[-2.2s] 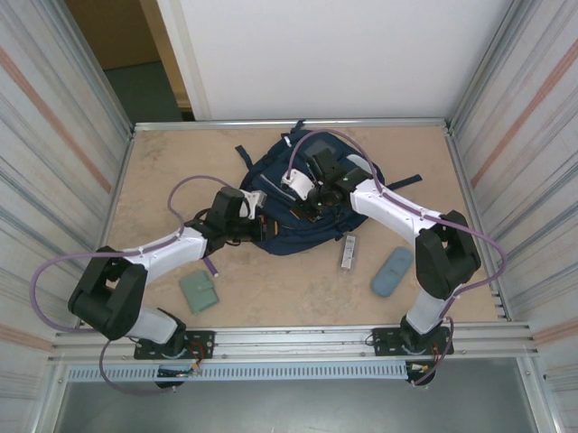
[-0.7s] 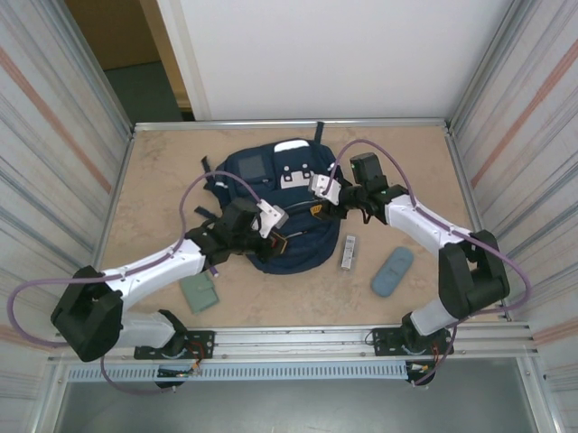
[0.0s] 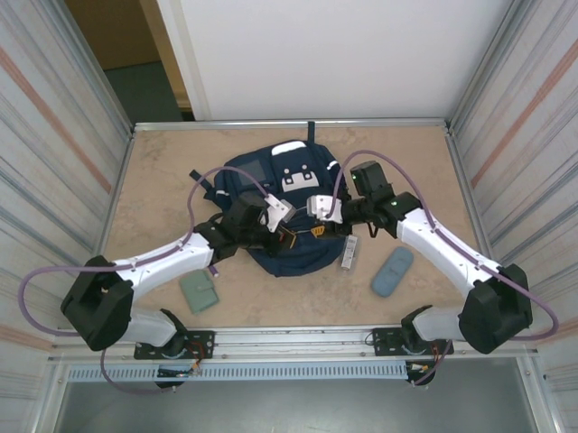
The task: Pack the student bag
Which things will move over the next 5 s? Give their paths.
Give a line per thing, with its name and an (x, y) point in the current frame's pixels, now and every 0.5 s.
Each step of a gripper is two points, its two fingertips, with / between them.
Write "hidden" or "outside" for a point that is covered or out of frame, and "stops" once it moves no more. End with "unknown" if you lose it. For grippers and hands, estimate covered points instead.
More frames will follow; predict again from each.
navy backpack: (285, 206) (284, 204) (286, 199) (293, 205) (293, 207) (294, 205) (294, 198) (294, 195) stops
slim clear case with white label: (348, 253) (348, 253) (348, 253) (359, 252) stops
robot's left gripper: (294, 235)/(295, 236) (293, 232)/(293, 232) (248, 222)/(248, 222) (267, 227)/(268, 227) (258, 222)/(258, 222) (239, 209)/(247, 210) (248, 197)/(262, 202) (296, 203)/(301, 220) (310, 205)/(313, 222) (307, 209)/(309, 215) (303, 193)/(303, 193)
robot's right gripper: (316, 222)/(316, 204) (309, 217)/(309, 216) (315, 210)/(315, 210) (298, 231)/(298, 215) (293, 221)/(293, 220) (294, 219)/(294, 218) (290, 227)/(297, 195) (364, 171)/(399, 171) (409, 220)/(436, 241) (395, 255)/(421, 276) (386, 260)/(405, 275)

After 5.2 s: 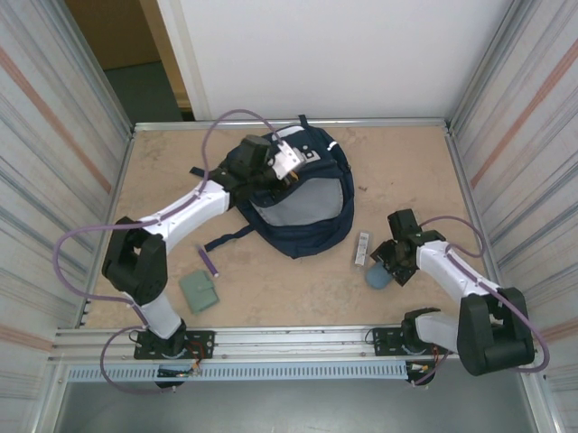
navy backpack: (292, 190) (290, 188) (289, 187) (287, 184) (285, 182) stops
blue glasses case: (387, 267) (346, 229) (306, 192) hidden hidden hidden hidden hidden hidden hidden hidden
robot's left gripper: (294, 173)/(294, 174) (286, 151)/(286, 152) (289, 150)/(289, 150) (286, 147)/(286, 147) (287, 147)/(288, 147) (292, 148)/(293, 148) (297, 151)/(297, 151) (290, 151)/(291, 151) (291, 162)/(295, 165) (267, 199)/(284, 207) (198, 263)/(215, 254)
robot's right gripper: (385, 256)/(402, 270) (342, 196)/(358, 211) (302, 168)/(313, 183) (282, 148)/(292, 168) (286, 163)/(293, 175) (272, 158)/(275, 162) (265, 148)/(269, 156) (292, 151)/(297, 164) (325, 166)/(335, 178) (365, 191)/(384, 201) (264, 244)/(281, 235)

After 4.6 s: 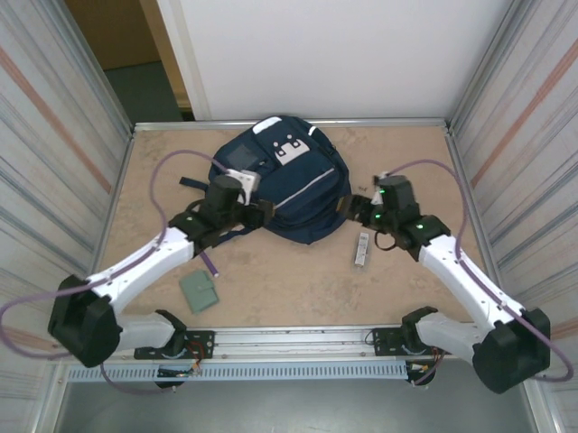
green wallet: (199, 291) (199, 291) (224, 286) (249, 281) (254, 280) (254, 279) (260, 266) (268, 251) (355, 200) (406, 201) (410, 210)
robot's left gripper: (248, 199)/(268, 203) (189, 279)/(205, 268) (189, 296)/(201, 285) (236, 283)/(248, 276) (231, 262)/(239, 256) (243, 284)/(244, 284) (248, 283)/(248, 282) (241, 253)/(245, 251) (287, 195)/(298, 204) (314, 182)/(325, 196) (315, 191)/(323, 201)
robot's right gripper: (349, 199)/(370, 204) (251, 257)/(267, 246) (231, 262)/(246, 250) (263, 256)/(279, 252) (266, 261)/(282, 259) (257, 273)/(270, 272) (251, 270)/(259, 271) (262, 259)/(266, 259) (354, 187)/(359, 189) (417, 199)/(422, 203) (415, 208)/(420, 211)

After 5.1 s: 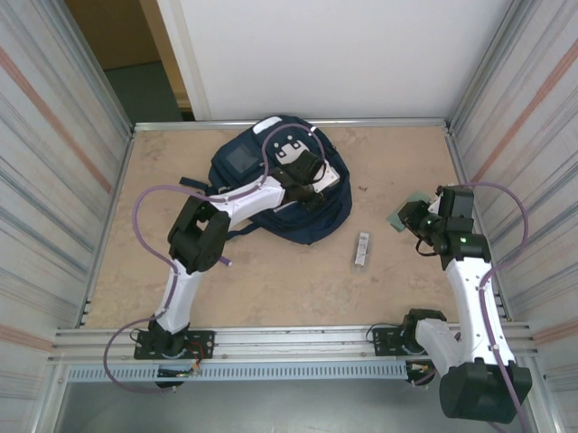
green wallet: (409, 211) hidden hidden hidden hidden (296, 178) hidden hidden hidden hidden hidden
robot's left gripper: (316, 193)/(319, 196) (308, 159)/(308, 159) (304, 149)/(305, 149) (301, 141)/(302, 142) (295, 136)/(295, 136) (294, 139)/(294, 139) (298, 156)/(298, 157) (298, 190)/(305, 192) (245, 189)/(257, 186) (240, 197)/(253, 192) (243, 194)/(243, 194)
robot's right gripper: (413, 208)/(419, 212) (372, 207)/(377, 210) (319, 177)/(323, 180) (289, 164)/(292, 167) (282, 157)/(289, 168) (298, 164)/(309, 175) (334, 192)/(349, 199) (360, 205)/(380, 208) (312, 207)/(331, 203) (305, 214)/(324, 210) (303, 219)/(321, 216)

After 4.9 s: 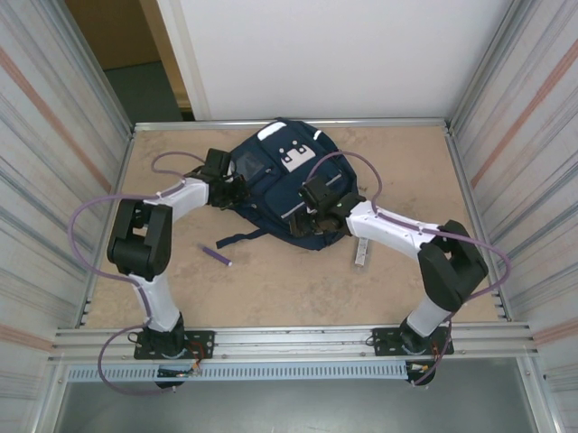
robot's left gripper: (244, 194)/(244, 194) (252, 211)/(252, 211) (236, 211)/(246, 203) (243, 205)/(250, 198) (247, 202)/(247, 202) (250, 204)/(250, 204) (253, 206)/(253, 206) (254, 206)/(254, 206) (253, 207)/(253, 207) (244, 206)/(244, 206) (241, 185)/(246, 180)
robot's right gripper: (302, 219)/(321, 215) (316, 193)/(332, 193) (295, 199)/(313, 194) (291, 203)/(308, 198) (272, 223)/(290, 220) (263, 210)/(280, 204) (268, 208)/(279, 213) (268, 213)/(270, 215) (289, 217)/(290, 219) (315, 224)/(316, 226) (319, 218)/(320, 218)

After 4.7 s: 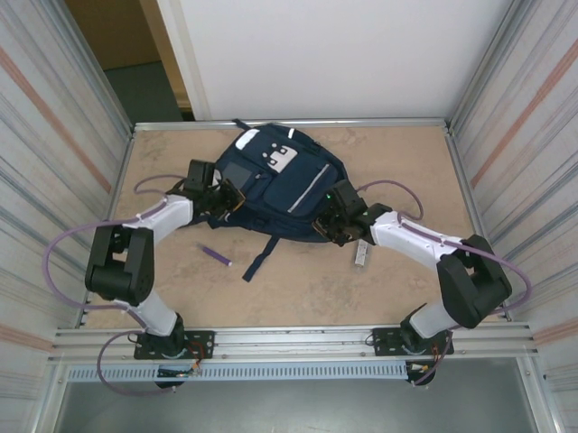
navy backpack: (278, 184) (285, 182) (284, 184) (286, 183) (292, 179) (282, 187) stops
robot's left gripper: (240, 198)/(240, 198) (232, 184)/(240, 176) (253, 217)/(262, 208) (248, 207)/(248, 207) (234, 181)/(240, 174) (234, 217)/(243, 207) (234, 210)/(234, 210) (231, 207)/(232, 207) (223, 211)/(229, 203) (236, 200)/(245, 191) (242, 204)/(247, 199)
robot's right gripper: (324, 219)/(325, 220) (316, 219)/(316, 219) (284, 221)/(285, 221) (302, 222)/(303, 222) (294, 211)/(295, 211) (253, 215)/(254, 215) (274, 224)/(275, 224) (328, 201)/(329, 201) (342, 195)/(352, 194) (331, 191)/(351, 184) (325, 197)/(344, 188)

